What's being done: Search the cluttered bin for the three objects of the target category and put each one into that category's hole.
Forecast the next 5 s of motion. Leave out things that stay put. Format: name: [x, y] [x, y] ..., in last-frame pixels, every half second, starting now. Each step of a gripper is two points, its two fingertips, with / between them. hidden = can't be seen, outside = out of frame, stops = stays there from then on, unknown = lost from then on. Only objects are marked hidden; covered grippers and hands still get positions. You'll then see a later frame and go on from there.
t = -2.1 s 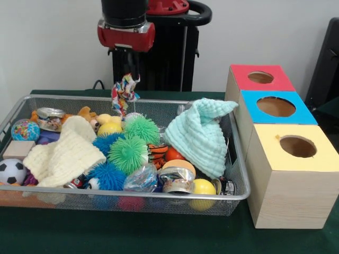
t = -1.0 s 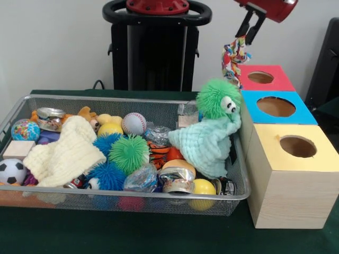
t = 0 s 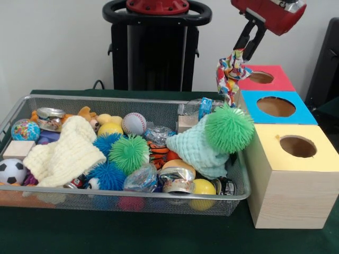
crumpled multicolored paper: [231, 75] [231, 74] [230, 71] [228, 68] [217, 77] [193, 74] [181, 70] [175, 72] [168, 72] [164, 74] [199, 102]
green spiky ball with eyes: [229, 129] [229, 136] [227, 135] [224, 130] [215, 141] [195, 137] [188, 135] [182, 135] [183, 137] [172, 138] [198, 154]
gripper: [236, 53]/[236, 53] [237, 51]/[237, 51] [237, 48]/[237, 48] [234, 45]/[234, 45] [222, 55]/[222, 55] [199, 54]/[199, 54] [189, 51]/[189, 51] [184, 54]/[184, 54] [174, 53]/[174, 53] [172, 57]/[172, 57] [210, 81]/[210, 81]

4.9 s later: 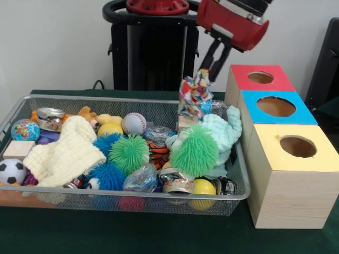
crumpled multicolored paper: [195, 94] [217, 131] [201, 140] [180, 148] [168, 150] [167, 150] [171, 152] [179, 151] [177, 152] stops
green spiky ball with eyes: [194, 151] [212, 166] [210, 165] [212, 166] stops
gripper: [205, 77]/[205, 77] [221, 116]/[221, 116] [205, 133]/[204, 133] [193, 136]/[177, 124] [182, 134]/[166, 122] [150, 150]/[131, 138] [142, 156]/[124, 145] [166, 150]/[148, 139] [173, 140]/[154, 128] [172, 131]/[152, 120] [166, 134]/[148, 123]

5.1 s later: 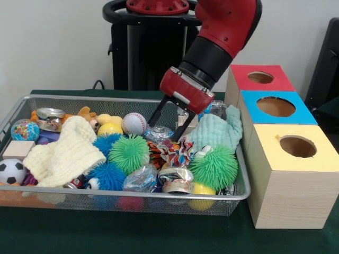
crumpled multicolored paper: [175, 152] [184, 149] [182, 152] [178, 156] [168, 157] [164, 154] [164, 154] [167, 155] stops
gripper: [169, 136]/[152, 124] [184, 140]/[168, 129] [182, 142]/[166, 130] [174, 148]/[157, 137] [150, 153]/[136, 144] [140, 149]/[140, 149] [141, 149]/[141, 149] [155, 151]/[137, 139] [157, 142]/[139, 131] [152, 111]/[135, 100] [184, 100]/[166, 88]

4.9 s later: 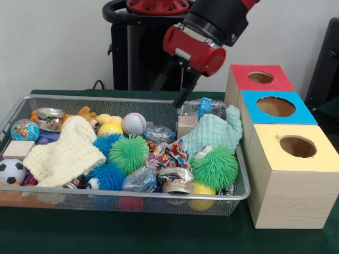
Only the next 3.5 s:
crumpled multicolored paper: [168, 156] [168, 156] [168, 156] [168, 156] [168, 156] [170, 156] [170, 156] [154, 159]
gripper: [184, 100]/[166, 88] [205, 114]/[188, 102] [193, 130]/[176, 118] [172, 133]/[156, 121] [174, 139]/[158, 127] [174, 141]/[159, 129] [169, 142]/[153, 130] [144, 164]/[129, 150]

